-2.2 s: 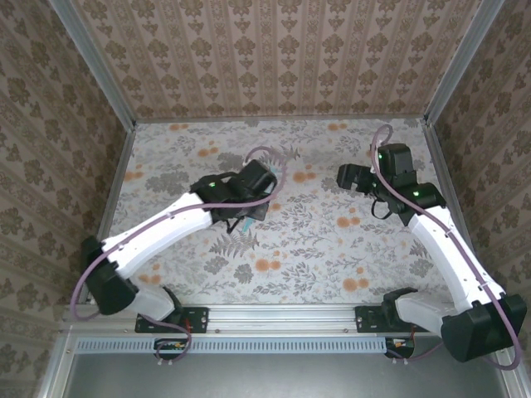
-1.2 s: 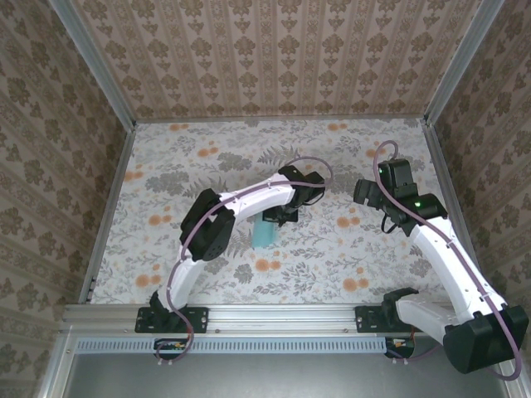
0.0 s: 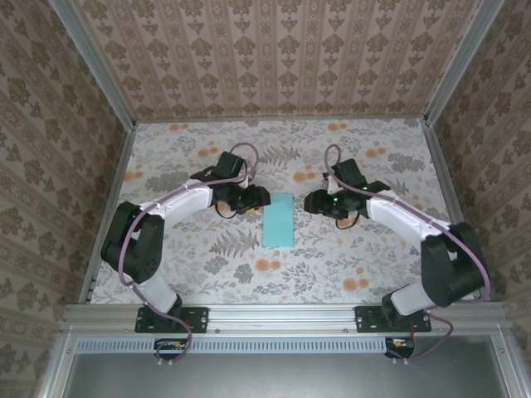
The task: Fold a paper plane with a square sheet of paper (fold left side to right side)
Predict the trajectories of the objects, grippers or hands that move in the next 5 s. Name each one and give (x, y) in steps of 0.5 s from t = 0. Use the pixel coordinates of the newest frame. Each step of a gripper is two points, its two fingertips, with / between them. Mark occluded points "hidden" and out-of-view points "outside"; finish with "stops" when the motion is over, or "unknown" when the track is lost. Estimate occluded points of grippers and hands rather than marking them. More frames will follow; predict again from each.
robot's left gripper: (259, 205)/(270, 201) (263, 217)/(273, 212) (271, 219)/(272, 218) (273, 219)/(273, 219) (273, 218)/(274, 218) (273, 220)/(273, 220) (259, 217)/(268, 213) (276, 205)/(278, 204) (282, 213)/(283, 213) stops
robot's right gripper: (305, 206)/(319, 209) (288, 206)/(304, 208) (290, 221)/(310, 216) (273, 258)/(289, 239) (264, 252)/(275, 236) (268, 241)/(268, 241) (271, 241)/(271, 241) (271, 247)/(271, 247) (273, 245)/(273, 245) (283, 237)/(283, 237) (286, 230)/(287, 230)

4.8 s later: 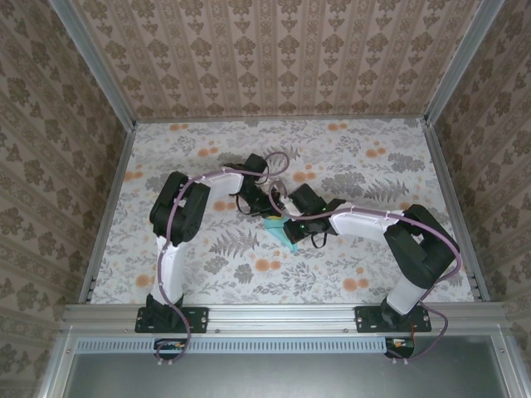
robot's left gripper: (283, 217)/(283, 217) (284, 217)/(284, 217) (284, 217)/(284, 217) (284, 217)/(284, 217) (284, 217)/(284, 217) (283, 217)/(285, 216) (281, 205)/(284, 205) (273, 210)/(275, 210) (280, 220)/(281, 220) (279, 229)/(280, 228) (278, 230)/(279, 229)

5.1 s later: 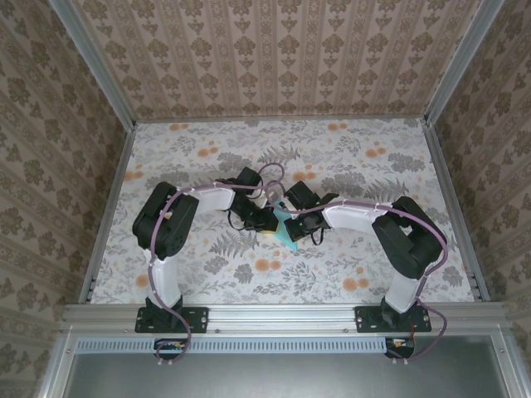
robot's right gripper: (290, 231)/(290, 231) (290, 231)/(290, 231) (289, 231)/(291, 231) (289, 232)/(290, 232) (278, 240)/(279, 241) (277, 239)/(277, 239) (281, 242)/(281, 242) (284, 243)/(284, 243) (288, 246)/(288, 246) (294, 251)/(295, 251) (297, 246)/(297, 246)

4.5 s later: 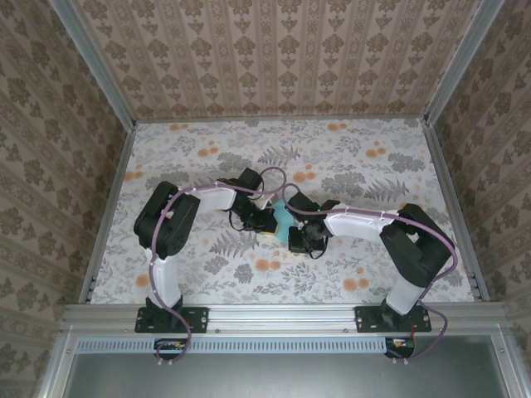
robot's left gripper: (276, 231)/(276, 231) (276, 231)/(277, 231) (276, 231)/(277, 231) (272, 228)/(274, 228) (282, 238)/(284, 238) (282, 236)/(283, 236) (278, 234)/(278, 235) (267, 230)/(268, 230) (256, 222)/(259, 222) (247, 219)/(258, 216) (260, 221)/(269, 215)
robot's right gripper: (294, 251)/(295, 251) (297, 246)/(297, 246) (291, 247)/(291, 247) (291, 247)/(291, 247) (291, 247)/(291, 247) (291, 247)/(292, 247) (292, 247)/(292, 247) (292, 247)/(292, 247) (291, 246)/(292, 246) (290, 220)/(303, 219) (286, 228)/(300, 224)

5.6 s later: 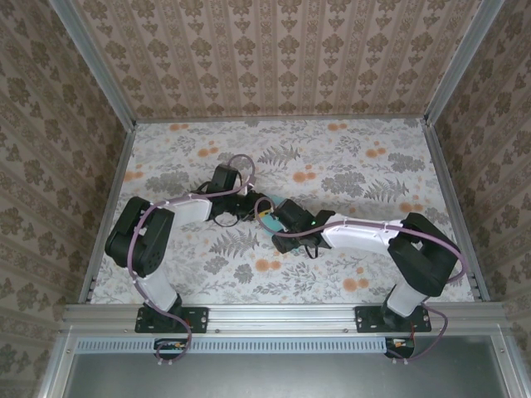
robot's left gripper: (270, 209)/(274, 205) (271, 207)/(275, 203) (268, 210)/(274, 205) (259, 207)/(266, 201) (267, 219)/(273, 214) (271, 222)/(278, 217) stops
robot's right gripper: (277, 241)/(291, 231) (281, 236)/(290, 230) (285, 234)/(287, 232) (282, 236)/(284, 236) (280, 236)/(281, 235) (280, 238)/(281, 238) (279, 239)/(280, 239) (278, 238)/(281, 237) (282, 229)/(288, 229) (278, 230)/(282, 231) (281, 231)/(281, 231)

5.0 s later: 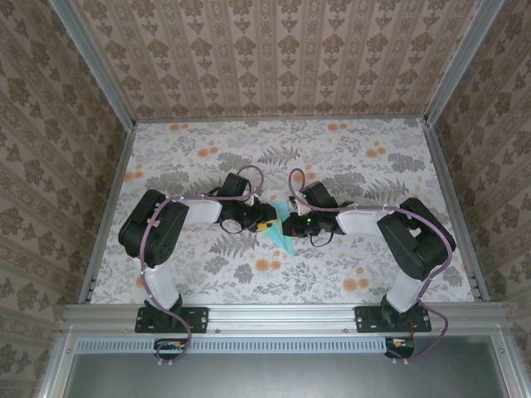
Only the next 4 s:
robot's left gripper: (272, 223)/(279, 218) (272, 223)/(279, 218) (272, 223)/(279, 218) (272, 223)/(279, 218) (272, 223)/(279, 217) (272, 223)/(279, 217) (273, 223)/(279, 217) (272, 222)/(279, 217) (281, 207)/(285, 204)

